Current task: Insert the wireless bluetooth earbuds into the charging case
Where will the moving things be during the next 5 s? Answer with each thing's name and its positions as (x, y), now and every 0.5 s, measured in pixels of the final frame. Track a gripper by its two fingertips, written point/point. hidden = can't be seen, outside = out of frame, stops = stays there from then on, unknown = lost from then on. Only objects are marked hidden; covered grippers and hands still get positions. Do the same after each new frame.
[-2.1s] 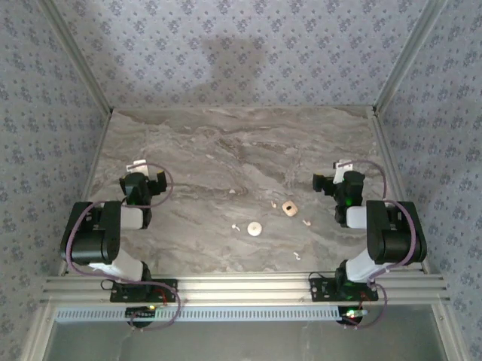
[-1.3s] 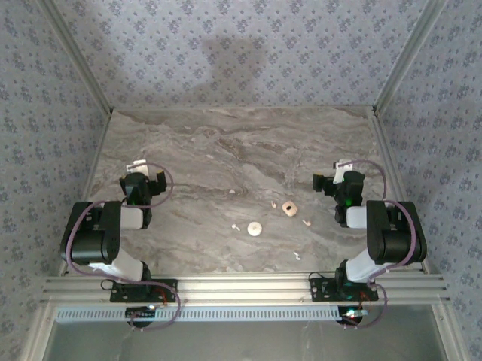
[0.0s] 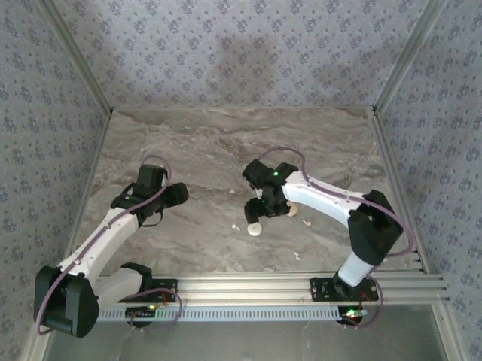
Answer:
round white charging case: (255, 229) (255, 229) (255, 229) (256, 227) (257, 212) (252, 181) (247, 184) (242, 186) (241, 186) (240, 184) (238, 183)
robot's left gripper: (165, 197)/(183, 191) (163, 197)/(181, 190) (163, 198)/(181, 192) (162, 200)/(181, 194) (184, 189)/(199, 189) (215, 191)/(225, 203) (227, 187)/(237, 201) (229, 182)/(240, 195) (235, 184)/(242, 193) (238, 185)/(242, 192) (235, 184)/(238, 188)
robot's right gripper: (254, 220)/(274, 214) (246, 227)/(265, 223) (245, 229)/(262, 225) (250, 230)/(263, 227) (251, 208)/(262, 208) (247, 181)/(256, 181) (239, 181)/(247, 181) (237, 187)/(244, 186) (235, 186)/(243, 185) (234, 186)/(242, 185) (240, 187)/(256, 182)

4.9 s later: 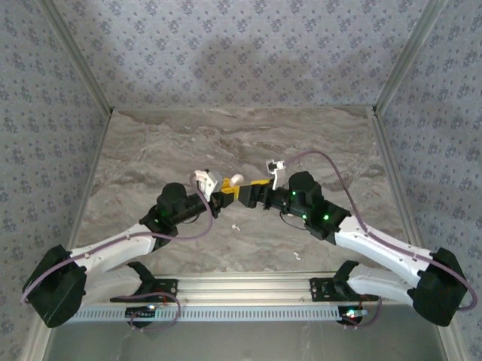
round white charging case: (237, 181) (242, 188) (246, 196) (249, 197) (249, 199) (257, 211) (253, 214) (250, 213) (255, 213) (258, 208) (257, 210)
robot's left gripper: (235, 184)/(238, 188) (239, 188)/(240, 193) (245, 196)/(245, 201) (247, 198)/(247, 203) (247, 199)/(247, 206) (249, 197)/(249, 215) (248, 205)/(248, 221) (248, 211)/(248, 219) (252, 212)/(252, 218) (256, 208)/(256, 213) (254, 206)/(254, 219)
robot's right gripper: (237, 188)/(251, 184) (257, 197)/(269, 181) (255, 210)/(256, 192) (254, 205)/(253, 193) (254, 204)/(253, 197) (262, 212)/(262, 206) (260, 219)/(260, 213) (255, 216)/(254, 209) (264, 218)/(265, 202) (259, 216)/(258, 204) (261, 209)/(261, 204)

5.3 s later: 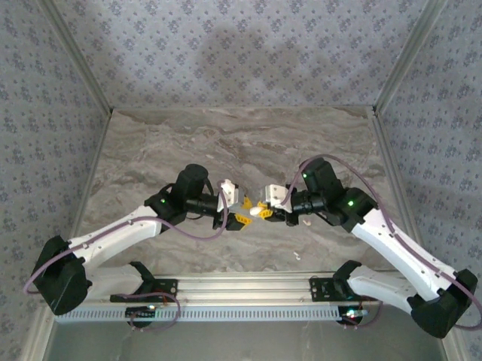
round white charging case: (257, 211) (255, 213) (254, 211) (255, 208) (255, 208) (230, 199) (217, 199) (203, 199) (189, 199) (191, 202) (200, 202)
robot's left gripper: (252, 208)/(252, 221) (252, 209)/(252, 222) (253, 212)/(252, 219) (252, 209)/(252, 216) (251, 209)/(251, 215) (228, 203)/(230, 207) (196, 199)/(199, 202) (189, 203)/(192, 205) (190, 204)/(193, 206) (190, 204)/(194, 207) (198, 209)/(202, 212)
robot's right gripper: (260, 213)/(259, 208) (257, 216)/(256, 211) (255, 216)/(255, 207) (258, 212)/(260, 195) (261, 200)/(264, 183) (256, 197)/(264, 187) (238, 214)/(247, 208) (232, 224)/(241, 216) (233, 228)/(240, 222) (235, 226)/(240, 222) (240, 224)/(244, 221)

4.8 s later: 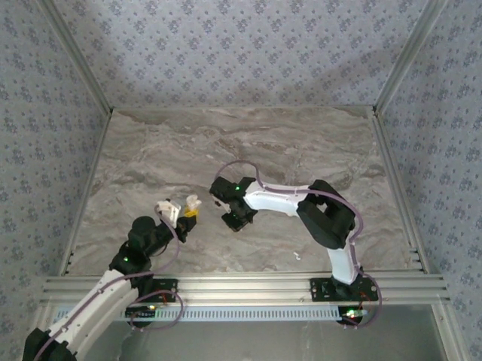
round white charging case: (193, 203) (210, 200) (230, 193) (239, 191) (242, 188) (242, 187) (242, 186) (242, 185) (242, 183) stops
robot's left gripper: (193, 208)/(197, 211) (209, 204)/(212, 207) (230, 197)/(232, 200) (238, 196)/(239, 200) (241, 192)/(243, 195) (243, 192)/(244, 196) (243, 190)/(244, 194) (243, 190)/(244, 194) (243, 187)/(244, 191) stops
robot's right gripper: (236, 226)/(240, 223) (250, 211)/(255, 208) (257, 191)/(261, 189) (251, 186)/(255, 183) (243, 185)/(247, 182) (242, 184)/(245, 180) (241, 182)/(244, 179) (241, 183)/(244, 179) (240, 185)/(243, 181) (246, 175)/(249, 171) (243, 176)/(246, 173)

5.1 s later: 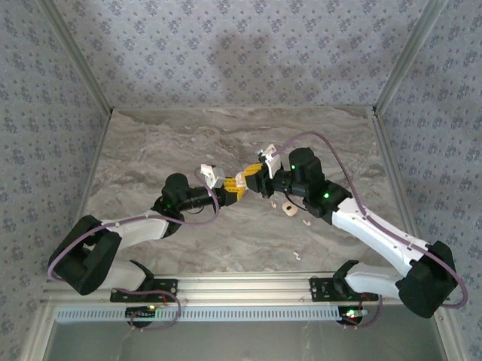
round white charging case: (242, 180) (241, 180) (241, 180) (241, 180) (242, 180) (246, 180) (246, 180) (246, 179) (239, 183) (232, 187) (228, 190)
white earbud: (244, 180) (243, 179) (242, 179) (242, 180) (243, 180) (245, 180) (246, 180) (246, 179) hidden hidden (269, 225)
robot's left gripper: (243, 185)/(244, 189) (243, 184)/(244, 188) (242, 183)/(244, 186) (242, 183)/(244, 186) (244, 185)/(246, 189) (248, 184)/(249, 189) (248, 183)/(250, 187) (248, 183)/(250, 187) (240, 186)/(242, 190) (229, 192)/(232, 195) (226, 194)/(229, 197)
robot's right gripper: (242, 175)/(245, 172) (240, 175)/(243, 172) (239, 175)/(242, 172) (238, 181)/(240, 177) (243, 176)/(246, 172) (242, 175)/(244, 171) (243, 175)/(245, 171) (244, 174)/(247, 170) (257, 171)/(261, 168) (265, 198)/(269, 197) (266, 225)/(271, 224)

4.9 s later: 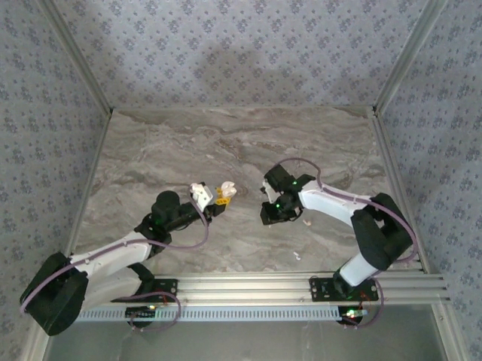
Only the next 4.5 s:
white earbud: (269, 223) (268, 232) stops
robot's right gripper: (265, 222)/(270, 221) (264, 229)/(273, 227) (267, 219)/(279, 219) (266, 226)/(277, 227) (265, 229)/(274, 229) (264, 229)/(272, 229) (264, 229)/(272, 229) (263, 228)/(273, 229) (260, 229)/(270, 231) (261, 228)/(269, 229)

